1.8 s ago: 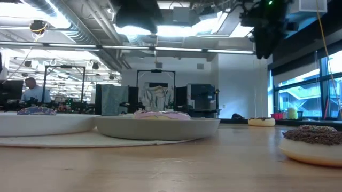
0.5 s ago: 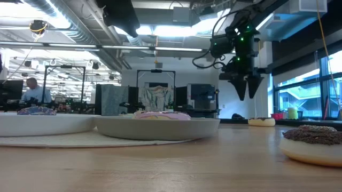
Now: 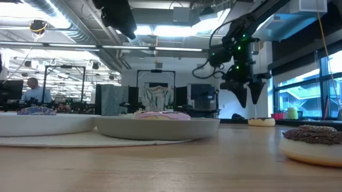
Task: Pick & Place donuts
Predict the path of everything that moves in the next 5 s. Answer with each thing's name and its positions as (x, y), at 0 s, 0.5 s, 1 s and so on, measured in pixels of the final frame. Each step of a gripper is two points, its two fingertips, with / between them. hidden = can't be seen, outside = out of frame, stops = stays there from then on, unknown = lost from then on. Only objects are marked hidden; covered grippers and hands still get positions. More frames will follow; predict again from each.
chocolate-drizzled donut: (261, 122) (261, 122) (261, 122) (260, 119) (242, 102) (196, 75) (197, 99) (195, 106) (193, 107) stops
robot's left gripper: (134, 38)/(135, 32) (133, 38)/(134, 32) (134, 38)/(135, 32) (134, 38)/(135, 32) (134, 38)/(135, 32) (134, 38)/(136, 31) (137, 37)/(140, 30) (137, 37)/(140, 30) (136, 37)/(139, 29) (135, 42)/(142, 34) (137, 59)/(143, 54)
robot's right gripper: (243, 108)/(254, 105) (249, 122)/(259, 118) (255, 122)/(258, 120) (255, 118)/(257, 117) (239, 99)/(241, 99) (198, 67)/(199, 70) (199, 98)/(201, 100) (192, 96)/(196, 99) (192, 94)/(199, 101) (202, 70)/(207, 75) (224, 33)/(225, 42)

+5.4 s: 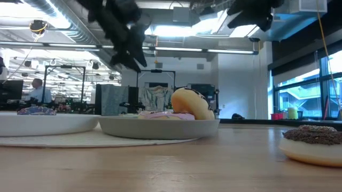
green-frosted donut: (130, 118) (130, 118) (130, 118) (133, 118) (138, 108) (154, 66) (150, 64) (144, 85) (137, 106) stops
robot's left gripper: (141, 72)/(145, 67) (127, 91)/(133, 88) (126, 118)/(132, 116) (126, 121)/(132, 119) (130, 115)/(132, 115) (153, 58)/(153, 57) (140, 65)/(140, 64) (127, 104)/(128, 103) (124, 112)/(126, 110) (121, 111)/(127, 106) (120, 102)/(127, 96)
robot's right gripper: (227, 15)/(228, 26) (224, 31)/(227, 40) (222, 34)/(226, 43) (222, 34)/(226, 43) (223, 34)/(227, 44) (230, 42)/(233, 50) (235, 43)/(237, 52) stops

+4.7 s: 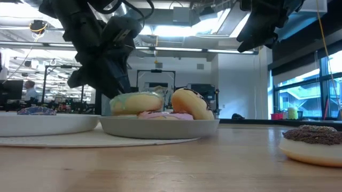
small donut with rainbow sprinkles: (317, 133) (317, 133) (317, 133) (317, 133) (318, 133) (316, 125) (252, 71) (199, 33) (181, 21) (179, 23) (177, 24)
robot's left gripper: (122, 102)/(129, 97) (123, 95)/(129, 89) (133, 75)/(139, 68) (133, 76)/(139, 69) (134, 76)/(140, 69) (134, 76)/(140, 69) (157, 53)/(163, 44) (173, 28)/(177, 18) (173, 23)/(178, 13) (173, 22)/(176, 17) (174, 20)/(175, 19)
robot's right gripper: (237, 42)/(238, 52) (245, 47)/(246, 55) (295, 69)/(295, 78) (317, 115)/(318, 117) (320, 138)/(320, 137) (321, 138)/(321, 137) (247, 76)/(247, 76) (187, 24)/(188, 25) (180, 23)/(182, 25) (176, 27)/(177, 28) (176, 25)/(178, 28)

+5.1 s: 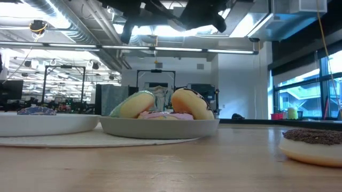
small donut with rainbow sprinkles: (177, 24) (120, 45) (63, 66) (6, 87) (2, 89) (0, 105) (0, 109) (0, 110) (0, 112) (0, 116) (0, 118)
robot's left gripper: (174, 21)/(174, 20) (159, 34)/(159, 33) (36, 71)/(36, 71) outside outside outside outside outside outside outside (56, 77)/(59, 72)
robot's right gripper: (177, 24)/(180, 29) (216, 12)/(220, 21) (220, 21)/(225, 28) (218, 26)/(223, 33) stops

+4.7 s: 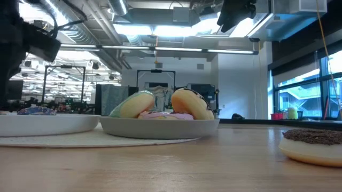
small donut with chocolate sprinkles: (316, 147) (316, 147) (316, 147) (316, 147) (316, 147) (317, 148) (273, 75) (200, 19) (184, 26) (188, 39) (188, 35)
robot's left gripper: outside (101, 43)/(104, 33) (133, 13)/outside (132, 41)/(136, 28) (145, 34)/(148, 18) (147, 26)/(150, 9) (153, 10)/outside outside (181, 17)/(185, 3) (179, 34)/(188, 11) (179, 38)/(189, 15)
robot's right gripper: (218, 26)/(222, 32) (219, 19)/(221, 29) (268, 50)/(253, 60) (318, 100)/(282, 106) (315, 132)/(279, 130) (312, 162)/(287, 154) (287, 96)/(286, 97) (183, 8)/(183, 10) (176, 26)/(176, 28) (184, 41)/(185, 42) (189, 38)/(190, 39)

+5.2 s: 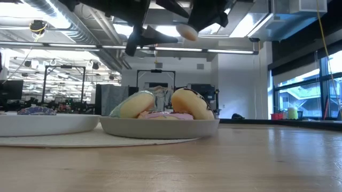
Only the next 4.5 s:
small donut with chocolate sprinkles: (187, 31) (186, 29) (185, 27) (181, 34) (160, 46) (77, 78) (63, 72) (70, 96) (73, 105) (77, 109)
robot's left gripper: (178, 39)/(189, 17) (181, 37)/(190, 13) (182, 33)/(188, 19) (183, 29)/(185, 25) (169, 40)/(169, 39) (77, 75)/(77, 74) (62, 69)/(62, 68) (69, 92)/(69, 92) (70, 102)/(70, 102) (77, 107)/(77, 106)
robot's right gripper: (187, 35)/(187, 36) (184, 31)/(185, 32) (184, 30)/(185, 31) (184, 28)/(186, 31) (207, 9)/(209, 17) (212, 11)/(215, 19) (212, 22)/(215, 29) stops

